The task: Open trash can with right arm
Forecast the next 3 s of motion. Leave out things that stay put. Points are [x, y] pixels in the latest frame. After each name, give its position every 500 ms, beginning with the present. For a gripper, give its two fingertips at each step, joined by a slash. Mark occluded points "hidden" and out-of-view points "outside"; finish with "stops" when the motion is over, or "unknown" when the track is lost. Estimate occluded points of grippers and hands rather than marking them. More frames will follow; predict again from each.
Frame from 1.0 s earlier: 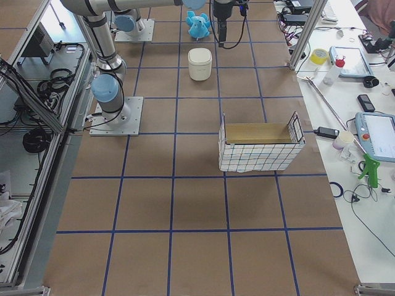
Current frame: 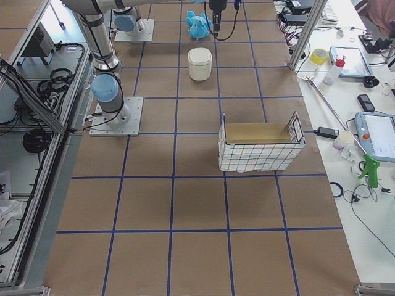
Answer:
black robot gripper: [216, 37]/[216, 36] [210, 46]/[210, 45] [203, 55]/[203, 54] [202, 55]/[202, 53] [203, 51]/[203, 49] [215, 43]/[215, 42] [223, 38]/[223, 36]

